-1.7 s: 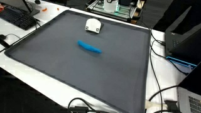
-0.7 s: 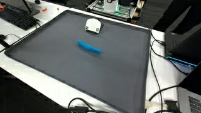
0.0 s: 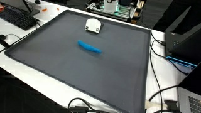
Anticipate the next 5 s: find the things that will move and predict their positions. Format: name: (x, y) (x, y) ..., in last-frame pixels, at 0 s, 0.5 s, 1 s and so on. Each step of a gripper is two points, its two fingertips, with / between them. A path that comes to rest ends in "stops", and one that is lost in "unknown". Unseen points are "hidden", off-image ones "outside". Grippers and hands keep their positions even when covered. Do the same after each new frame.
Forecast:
white dough scraper: (93, 25) (93, 25) (93, 25) (93, 25) (92, 25) (91, 23) (93, 18) (96, 19) (99, 27) (98, 34) (98, 35)
gripper: (99, 5)/(99, 10) (99, 14)/(98, 19) (97, 19)/(95, 24) (95, 22)/(94, 25) (93, 24)/(93, 24) (92, 23)/(92, 24) (94, 16)/(94, 17) (99, 16)/(100, 16) (101, 24)/(101, 24) (100, 31)/(100, 31) (100, 31)/(100, 31)

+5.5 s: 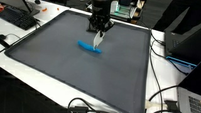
white dough scraper: (99, 40) (97, 46) (95, 48) (95, 49) (95, 51) (95, 51) (96, 48) (99, 46) (98, 44) (94, 42) (93, 43)
gripper: (100, 36)/(101, 36) (98, 42)/(99, 42) (96, 44)/(97, 44) (96, 45)/(97, 45) (96, 46)/(96, 46) (96, 47)/(97, 47) (97, 45)/(98, 45) (100, 42)/(101, 42) (100, 40)/(100, 40) (95, 37)/(95, 37) (94, 39)/(95, 39)

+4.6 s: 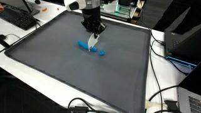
white dough scraper: (93, 41) (93, 44) (93, 45) (93, 46) (93, 47) (94, 46) (96, 45) (95, 43) (91, 42) (89, 42) (88, 42)
gripper: (95, 37)/(95, 38) (94, 40)/(95, 40) (94, 41)/(95, 41) (94, 42)/(95, 42) (95, 43)/(95, 43) (95, 42)/(96, 43) (97, 41)/(98, 41) (98, 40)/(98, 40) (93, 38)/(94, 38) (90, 38)/(91, 38) (89, 38)/(90, 39)

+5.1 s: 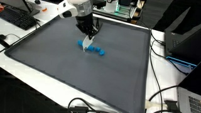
white dough scraper: (88, 43) (88, 43) (88, 44) (89, 44) (90, 43) (91, 42) (90, 42) (87, 39) (84, 38) (82, 38) (80, 38)
blue dough roll: (86, 46) (85, 45) (84, 45) stops
gripper: (89, 39)/(90, 39) (90, 40)/(90, 40) (90, 41)/(90, 41) (90, 41)/(91, 41) (91, 40)/(92, 40) (93, 39)/(94, 39) (92, 38)/(92, 38) (88, 36)/(89, 36) (85, 35)/(86, 35) (83, 34)/(84, 35) (82, 35)/(82, 35)

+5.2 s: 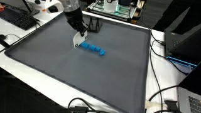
white dough scraper: (80, 39) (81, 40) (81, 41) (82, 41) (84, 40) (86, 38) (87, 33) (88, 26) (89, 22) (91, 22) (92, 23)
gripper: (82, 35)/(82, 36) (82, 37)/(82, 37) (83, 38)/(83, 38) (83, 38)/(84, 38) (86, 37)/(86, 37) (87, 35)/(87, 35) (89, 30)/(89, 31) (90, 23)/(91, 23) (92, 19)/(92, 19) (95, 17)/(95, 18) (96, 21)/(96, 21)

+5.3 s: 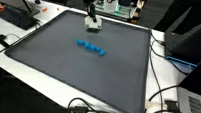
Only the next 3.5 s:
gripper: (95, 22)/(95, 22) (95, 23)/(95, 23) (94, 24)/(94, 24) (94, 24)/(93, 25) (94, 23)/(93, 25) (93, 17)/(92, 22) (88, 5)/(90, 11) outside

